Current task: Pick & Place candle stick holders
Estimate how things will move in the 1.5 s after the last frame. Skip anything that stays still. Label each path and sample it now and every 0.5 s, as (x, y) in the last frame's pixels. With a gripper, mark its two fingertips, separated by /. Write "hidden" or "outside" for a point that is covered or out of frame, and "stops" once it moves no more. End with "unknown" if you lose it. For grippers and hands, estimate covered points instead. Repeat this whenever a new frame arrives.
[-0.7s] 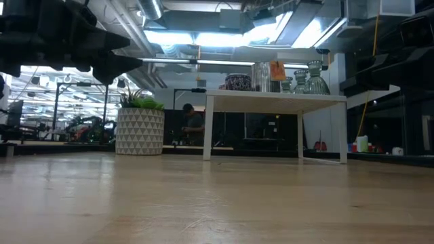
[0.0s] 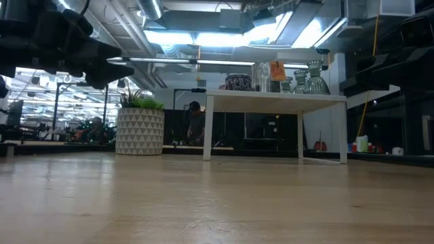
left gripper: (122, 52)/(134, 71) (113, 68)/(125, 84) stops

